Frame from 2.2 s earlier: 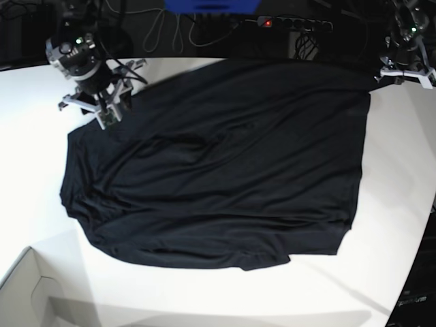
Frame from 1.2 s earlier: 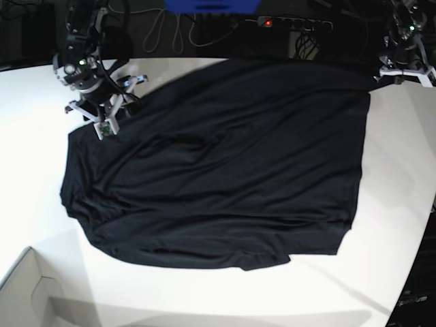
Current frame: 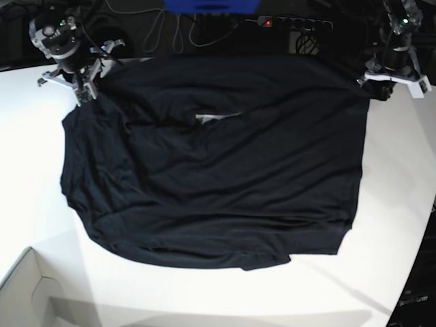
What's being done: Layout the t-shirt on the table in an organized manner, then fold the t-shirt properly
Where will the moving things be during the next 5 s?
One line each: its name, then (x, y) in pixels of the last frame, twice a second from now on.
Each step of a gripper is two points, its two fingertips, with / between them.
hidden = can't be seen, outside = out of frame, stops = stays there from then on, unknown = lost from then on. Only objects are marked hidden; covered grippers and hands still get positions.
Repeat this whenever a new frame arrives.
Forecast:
black t-shirt: (215, 157) (215, 157) (214, 157) (213, 162) (213, 167) (216, 169) (217, 171) stops
robot's left gripper: (381, 96)/(379, 97) (381, 94)/(379, 95) (383, 96)/(382, 97) (387, 96)/(385, 97) (386, 105)/(385, 106) (385, 110)/(384, 111) (386, 110)/(385, 111) (386, 124)/(385, 125) (370, 127)/(369, 128) (375, 129)/(363, 139) (373, 106)/(357, 120)
robot's right gripper: (97, 85)/(96, 86) (89, 66)/(88, 67) (88, 76)/(86, 77) (63, 95)/(62, 96) (66, 114)/(65, 114) (94, 143)/(92, 144) (94, 159)/(93, 159) (94, 172)/(93, 172) (95, 173)/(94, 173) (95, 173)/(94, 173) (96, 169)/(95, 169)

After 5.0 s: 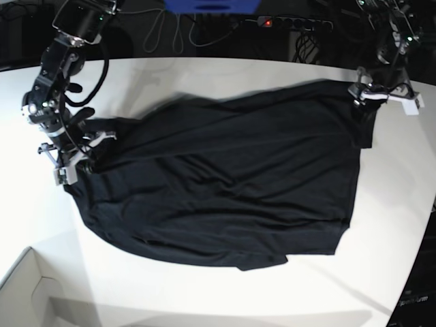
robot's left gripper: (373, 106)/(357, 120) (364, 94)/(349, 109) (369, 96)/(355, 112) (375, 100)/(363, 117) (359, 105)/(346, 119) (353, 107)/(353, 108) (383, 122)/(382, 123) (390, 131)/(389, 132) stops
robot's right gripper: (96, 169)/(95, 169) (96, 162)/(95, 162) (96, 157)/(95, 158) (112, 145)/(111, 146) (112, 146)/(111, 146) (110, 146)/(109, 146) (106, 139)/(91, 144) (107, 116)/(88, 122) (92, 117)/(74, 122) (88, 133)/(69, 137) (88, 133)/(71, 137)

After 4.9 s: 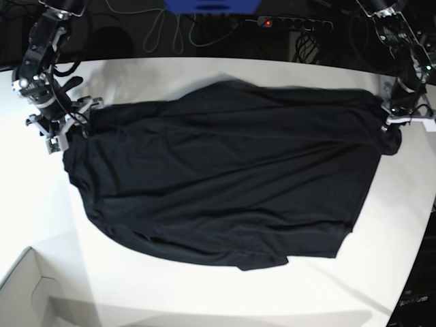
black t-shirt: (222, 171) (221, 170) (220, 168) (220, 165) (219, 163) (219, 163) (219, 163) (219, 163) (219, 166) (220, 163) (221, 160)
robot's left gripper: (389, 130)/(389, 131) (390, 130)/(389, 131) (390, 129)/(389, 130) (395, 126)/(395, 127) (392, 124)/(391, 125) (391, 124)/(390, 125) (391, 124)/(390, 125) (391, 124)/(390, 125) (393, 119)/(392, 120) stops
robot's right gripper: (91, 134)/(73, 138) (75, 121)/(74, 121) (69, 112)/(68, 113) (63, 109)/(61, 110) (72, 122)/(49, 124) (177, 79)/(155, 87) (204, 70)/(184, 78) (207, 69)/(205, 70) (193, 92)/(191, 93) (190, 76)/(188, 77) (188, 53)/(187, 54)

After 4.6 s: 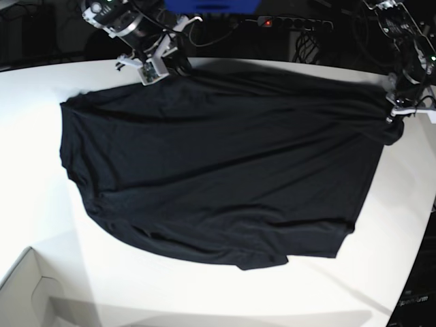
robot's left gripper: (394, 120)/(393, 121) (393, 115)/(393, 116) (394, 113)/(393, 114) (394, 114)/(393, 115) (395, 117)/(394, 118) (394, 117)/(394, 118) (394, 117)/(394, 118) (395, 119)/(394, 120) (394, 121)/(394, 122) (387, 119)/(386, 120) (383, 121)/(383, 122)
robot's right gripper: (190, 72)/(188, 72) (187, 51)/(186, 51) (200, 41)/(199, 42) (193, 58)/(192, 59) (181, 70)/(180, 71) (177, 69)/(176, 69) (176, 63)/(175, 64) (177, 61)/(176, 62) (173, 60)/(172, 60) (164, 59)/(163, 60) (165, 77)/(164, 77)

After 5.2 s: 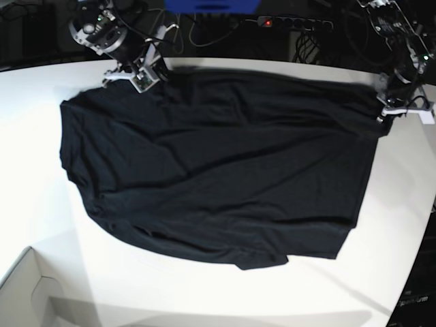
black t-shirt: (217, 161) (214, 170) (209, 178) (207, 182) (206, 183) (206, 183) (206, 183) (206, 183) (208, 181) (219, 173) (228, 166)
robot's left gripper: (385, 121)/(384, 122) (392, 137)/(391, 138) (390, 167)/(389, 168) (384, 189)/(383, 190) (369, 190)/(368, 191) (380, 190)/(367, 202) (378, 156)/(366, 169) (364, 172)/(351, 183) (363, 168)/(362, 169) (384, 147)/(382, 148) (387, 137)/(386, 138)
robot's right gripper: (165, 79)/(164, 80) (164, 103)/(162, 104) (163, 134)/(162, 135) (164, 143)/(163, 144) (163, 147)/(162, 148) (149, 148)/(130, 160) (129, 124)/(108, 134) (117, 118)/(95, 128) (115, 91)/(94, 100) (134, 86)/(114, 95) (126, 75)/(125, 75)

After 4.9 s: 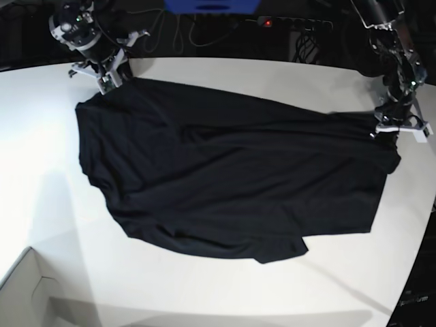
black t-shirt: (227, 167) (232, 161) (234, 160) (237, 159) stops
robot's left gripper: (387, 139)/(386, 140) (393, 131)/(392, 132) (396, 127)/(395, 128) (410, 116)/(406, 120) (428, 123)/(417, 136) (413, 191)/(401, 206) (392, 208)/(376, 218) (384, 208)/(372, 215) (379, 209)/(379, 210) (375, 210)/(375, 210) (375, 210)/(374, 210)
robot's right gripper: (126, 77)/(125, 78) (124, 67)/(124, 68) (127, 70)/(126, 71) (123, 95)/(122, 95) (115, 119)/(114, 120) (113, 147)/(97, 155) (103, 140)/(88, 148) (103, 143)/(88, 151) (121, 204)/(100, 213) (142, 215)/(123, 220) (148, 210)/(129, 213)

